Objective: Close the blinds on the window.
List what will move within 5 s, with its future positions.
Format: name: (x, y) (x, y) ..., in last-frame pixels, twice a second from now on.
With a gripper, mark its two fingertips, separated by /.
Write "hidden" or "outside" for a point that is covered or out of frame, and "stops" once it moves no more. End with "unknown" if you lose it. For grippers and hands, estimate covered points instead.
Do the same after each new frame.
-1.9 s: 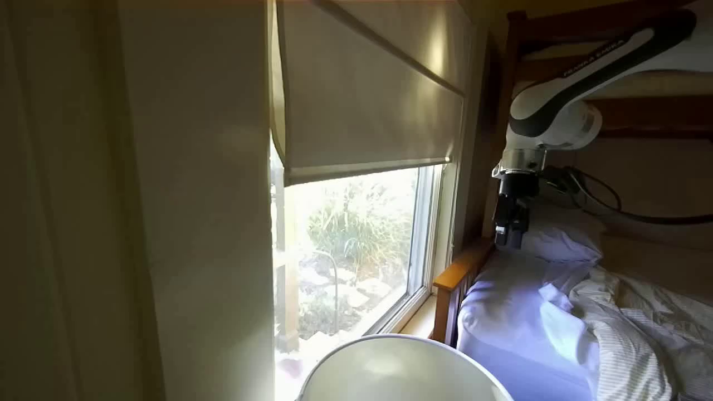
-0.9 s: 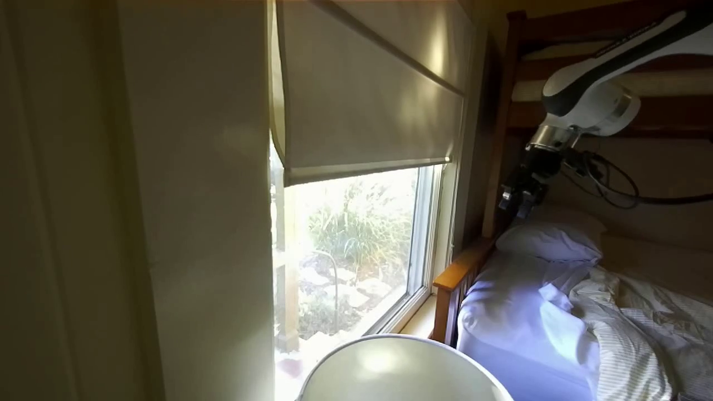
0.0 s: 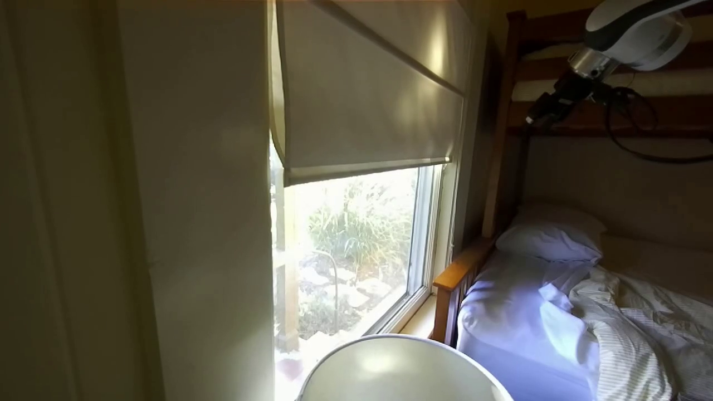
gripper: (540, 133)/(524, 131) (541, 134)/(524, 132) (538, 112)/(524, 111) (503, 87)/(490, 88) (494, 87)/(481, 88) (485, 83)/(474, 80) (485, 98)/(473, 95) (481, 114)/(469, 112) (477, 116)/(466, 115) (469, 118)/(460, 116) (464, 125)/(456, 123)

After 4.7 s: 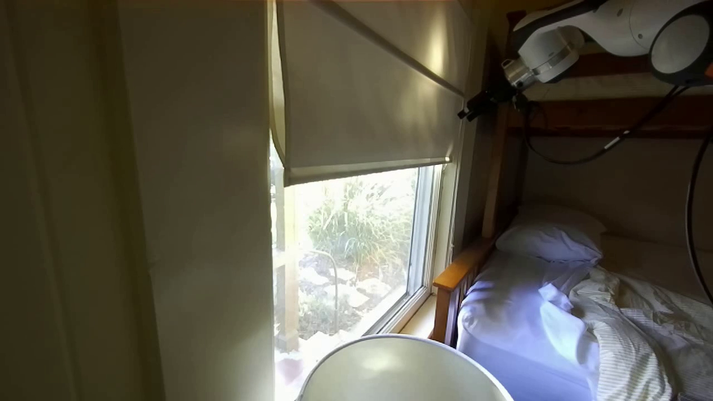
thin blind pull cord: (461, 156) (461, 156) (460, 157) (459, 158) (454, 160) (448, 163) (445, 165) (438, 165) (413, 164) (408, 166) (424, 164)
gripper: (468, 120)/(460, 118) (462, 126)/(455, 124) (458, 127)/(456, 127) (466, 129)/(466, 129) (461, 95)/(461, 95) (456, 88)/(456, 88) (453, 97)/(453, 97) (437, 92)/(437, 92) (412, 76)/(412, 76) (407, 80)/(407, 80) (421, 68)/(421, 68)

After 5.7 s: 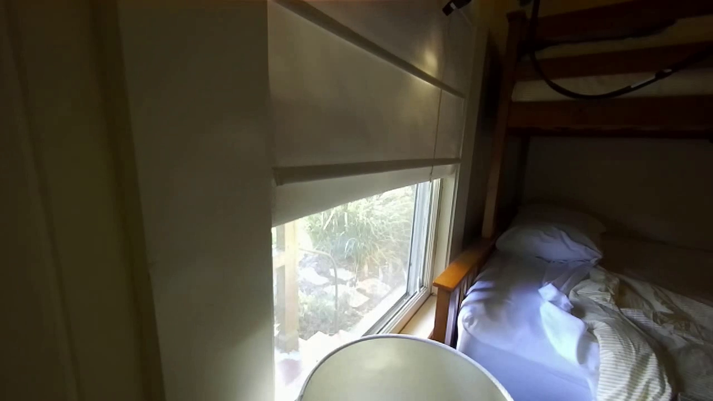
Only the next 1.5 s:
beige fabric roman blind: (361, 101) (363, 114) (363, 132) (362, 150)
thin blind pull cord: (435, 149) (462, 128) (467, 102) (470, 74)
gripper: (447, 10)/(446, 10) outside outside outside/(468, 3)

